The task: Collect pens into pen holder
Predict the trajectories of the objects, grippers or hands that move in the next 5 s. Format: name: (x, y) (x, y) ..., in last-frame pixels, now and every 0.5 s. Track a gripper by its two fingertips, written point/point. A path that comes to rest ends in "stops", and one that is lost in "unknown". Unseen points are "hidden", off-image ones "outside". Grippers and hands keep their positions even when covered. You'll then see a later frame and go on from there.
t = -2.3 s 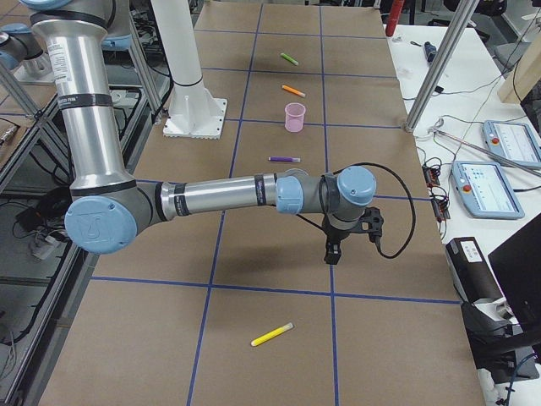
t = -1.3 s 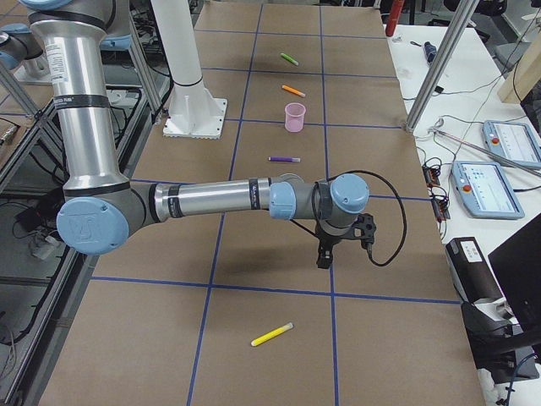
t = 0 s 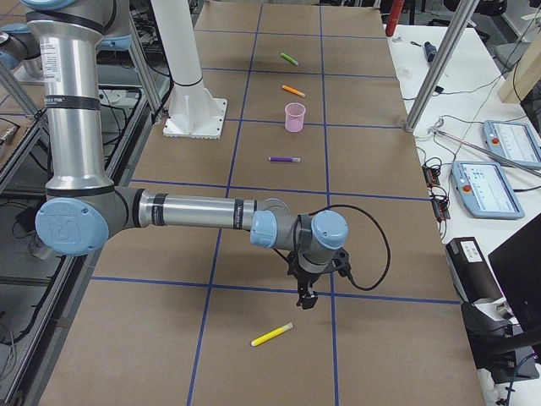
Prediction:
yellow pen: (272, 334) (272, 334) (272, 334) (272, 334) (272, 334) (272, 334) (276, 327) (283, 316) (290, 304) (297, 252) (303, 190)
robot's left gripper: outside/(302, 0) outside/(302, 0) outside outside outside outside outside outside outside outside (307, 9)/(304, 13)
robot's right gripper: (291, 274)/(300, 302) (283, 295)/(291, 324) (277, 313)/(284, 340) (273, 315)/(280, 339) (274, 319)/(280, 336) (274, 321)/(280, 337) (273, 324)/(278, 337) (274, 328)/(276, 333) (292, 305)/(293, 310) (323, 242)/(322, 247) (325, 165)/(324, 169)

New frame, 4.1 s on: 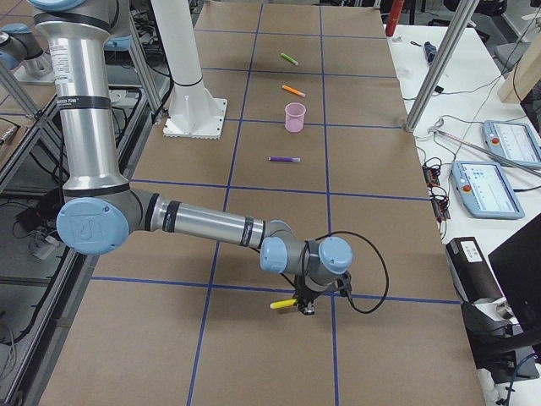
yellow pen: (292, 302) (298, 239) (304, 177) (310, 114) (307, 109) (301, 111) (297, 113) hidden hidden hidden hidden
robot's left gripper: outside outside/(303, 2) (307, 11)/(304, 14) (307, 13)/(304, 16) (308, 13)/(304, 16) (308, 13)/(305, 16) (311, 13)/(308, 16) (315, 31)/(308, 37) (313, 37)/(303, 45) (303, 46)/(294, 51) (297, 52)/(287, 59)
robot's right gripper: (298, 294)/(299, 299) (325, 226)/(324, 231) (324, 152)/(322, 155) (314, 110)/(312, 112) (311, 99)/(310, 102) (308, 102)/(306, 105) (306, 96)/(300, 108) (311, 100)/(303, 117) (320, 131)/(316, 149) (322, 145)/(318, 163) (321, 149)/(317, 167)

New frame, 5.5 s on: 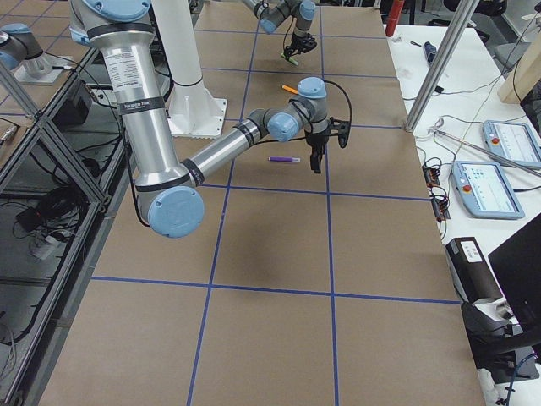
green pen: (289, 59) (289, 59) (289, 59) (289, 59) (289, 59) (294, 63) (299, 72) (303, 81) hidden hidden hidden
robot's left gripper: (297, 54)/(286, 60) (295, 57)/(285, 62) (293, 58)/(286, 62) (291, 59)/(288, 61) (291, 59)/(289, 60) (298, 59)/(296, 60) (303, 66)/(301, 67) (307, 85)/(305, 86) (303, 97)/(301, 98) (301, 99)/(298, 100) (303, 101)/(301, 103)

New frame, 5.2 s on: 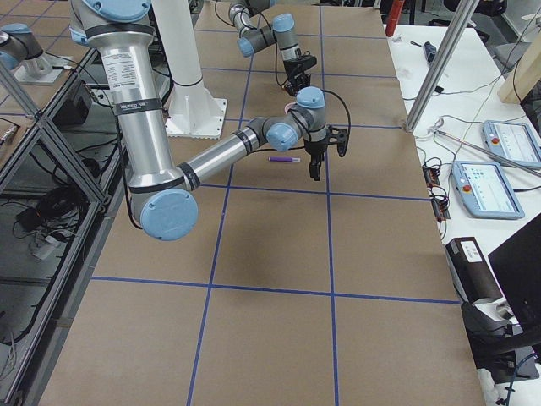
robot's left gripper: (306, 100)/(300, 104) (312, 89)/(305, 96) (314, 66)/(309, 72) (310, 59)/(306, 66) stops
robot's right gripper: (321, 162)/(317, 180) (320, 156)/(317, 174) (302, 143)/(299, 161) (292, 142)/(288, 159) (284, 141)/(282, 157) (286, 145)/(283, 160) (289, 149)/(287, 164) (291, 152)/(289, 166) (290, 156)/(288, 164) stops

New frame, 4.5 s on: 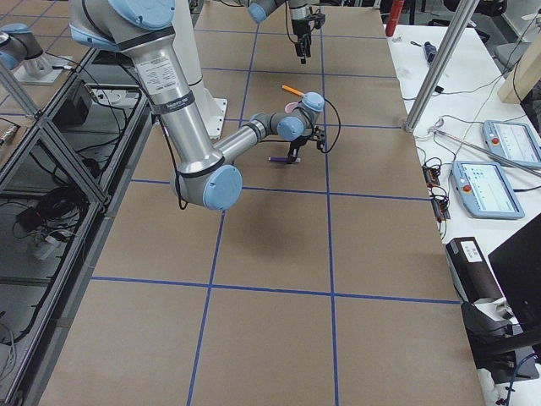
purple pen: (284, 159) (286, 155) (289, 151) (292, 145) (302, 127) (312, 109) (310, 105) (305, 104) (298, 109) hidden hidden
robot's right gripper: (289, 156)/(288, 163) (288, 158)/(288, 163) (288, 158)/(288, 160) (300, 139)/(299, 142) (310, 124)/(309, 127) (316, 107)/(314, 110) (315, 101)/(313, 104) (305, 104)/(303, 106) (302, 103)/(300, 107) (307, 95)/(299, 106) (322, 110)/(315, 125)

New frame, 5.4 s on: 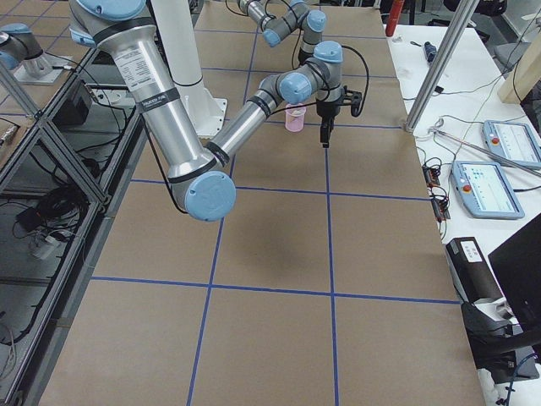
robot's left gripper: (302, 77)/(296, 83) (302, 81)/(295, 87) (302, 83)/(293, 90) (301, 87)/(294, 92) (300, 88)/(293, 93) (299, 89)/(293, 94) (299, 89)/(293, 94) (298, 90)/(293, 94) (298, 90)/(293, 93) (296, 91)/(294, 93) (300, 87)/(298, 89)
robot's right gripper: (329, 129)/(325, 145) (333, 142)/(329, 159) (334, 146)/(330, 163) stops

